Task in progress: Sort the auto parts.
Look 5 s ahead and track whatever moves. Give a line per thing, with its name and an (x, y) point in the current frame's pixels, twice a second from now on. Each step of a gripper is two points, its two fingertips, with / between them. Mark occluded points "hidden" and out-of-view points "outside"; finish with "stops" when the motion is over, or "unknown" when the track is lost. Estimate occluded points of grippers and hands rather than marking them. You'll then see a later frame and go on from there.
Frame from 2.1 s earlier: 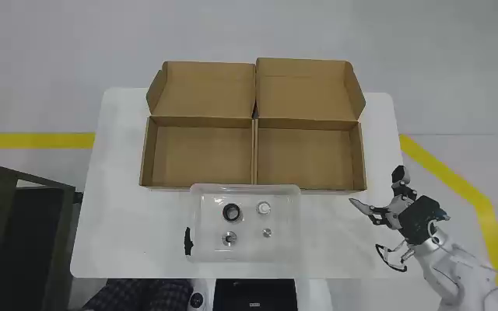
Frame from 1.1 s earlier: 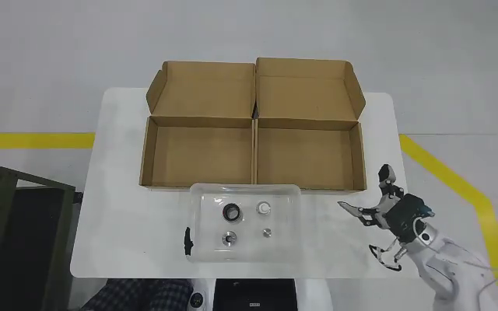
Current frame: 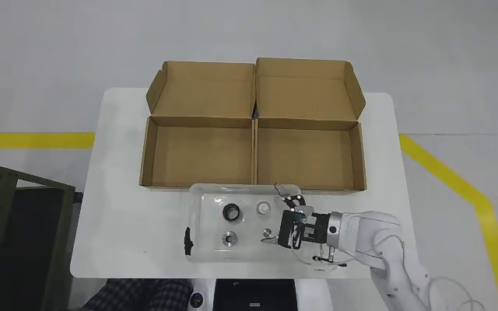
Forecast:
white plastic dropper bottle: (264, 209) (264, 209) (264, 209) (263, 209) (261, 211) (257, 207) (285, 176) (281, 164) (281, 149) (280, 144) (277, 144)
robot's right gripper: (262, 244)/(273, 188) (259, 244)/(267, 190) (257, 239)/(265, 191) (257, 222)/(261, 198) (252, 221)/(255, 204) (253, 217)/(257, 198) (278, 186)/(284, 167) (273, 174)/(280, 157) (272, 153)/(282, 140) (270, 146)/(279, 135) (268, 146)/(276, 136)

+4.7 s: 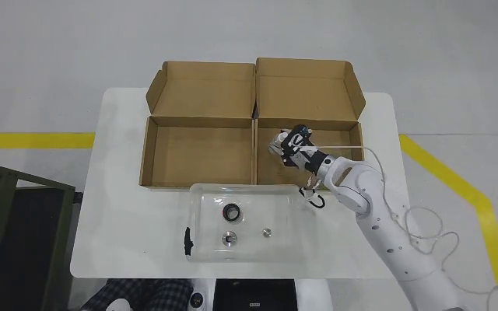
small yellowish vial with silver cap: (267, 232) (267, 232) (267, 232) (267, 232) (267, 232) hidden hidden (267, 232) (267, 232) (267, 221) (267, 206)
robot's right gripper: (270, 146)/(279, 135) (265, 149)/(277, 134) (264, 159)/(294, 119) (268, 203)/(293, 148) (269, 241)/(281, 183) (268, 245)/(275, 190) (267, 248)/(271, 195) (265, 247)/(267, 204) (264, 239)/(264, 220) (258, 234)/(258, 227) (258, 212)/(260, 204)

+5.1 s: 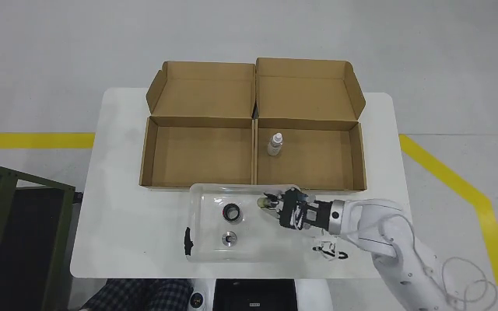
small yellowish vial with silver cap: (267, 203) (277, 190) (287, 178) (294, 168) (299, 161) hidden hidden hidden hidden (293, 173) (293, 173)
robot's right gripper: (261, 207)/(263, 199) (280, 190)/(282, 183) (282, 183)/(285, 175) (287, 166)/(290, 160) (290, 160)/(292, 154) (287, 161)/(289, 156) (281, 166)/(288, 151) (280, 165)/(289, 146) (276, 176)/(288, 152) (254, 215)/(265, 177) (237, 233)/(242, 196)

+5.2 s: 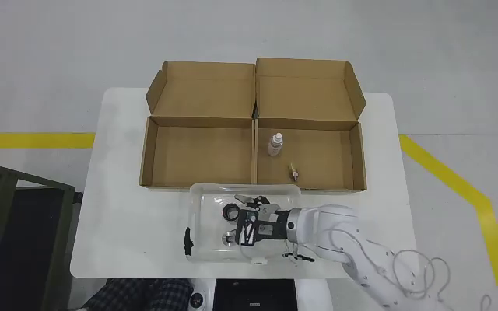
black cylindrical sleeve: (232, 212) (232, 212) (232, 212) (228, 212) (226, 210) (235, 194) (246, 174) (244, 170) (243, 166) (232, 155) (225, 150)
robot's right gripper: (233, 235)/(239, 196) (227, 231)/(233, 194) (226, 229)/(231, 194) (223, 224)/(227, 202) (219, 225)/(223, 202) (228, 209)/(234, 185) (238, 185)/(245, 164) (239, 182)/(247, 161) (236, 179)/(245, 159) (221, 163)/(232, 144) (216, 160)/(227, 142)

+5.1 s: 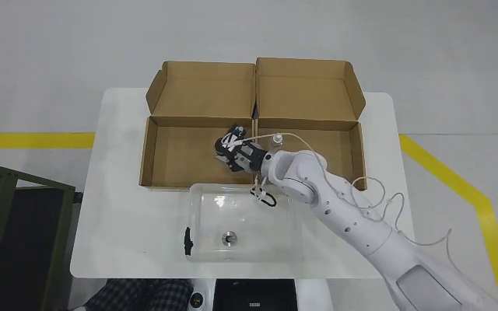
robot's right gripper: (216, 157)/(227, 140) (214, 150)/(226, 133) (215, 155)/(232, 131) (206, 165)/(230, 122) (217, 208)/(231, 152) (231, 245)/(233, 187) (236, 245)/(234, 210) (236, 252)/(231, 216) (229, 251)/(224, 223) (227, 245)/(224, 231) (220, 237)/(219, 221)

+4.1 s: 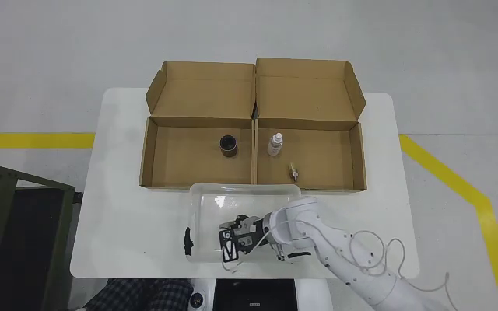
silver metal cylinder: hidden hidden hidden (225, 200) (239, 171) (242, 160) (237, 153) (225, 154) hidden hidden hidden
robot's right gripper: (228, 251)/(224, 226) (226, 245)/(223, 231) (219, 234)/(218, 218) (220, 210)/(221, 193) (235, 180)/(237, 163) (238, 168)/(241, 152) (226, 159)/(232, 145) (217, 160)/(221, 146) (212, 168)/(214, 154) (214, 172)/(215, 159) (216, 174)/(217, 161)

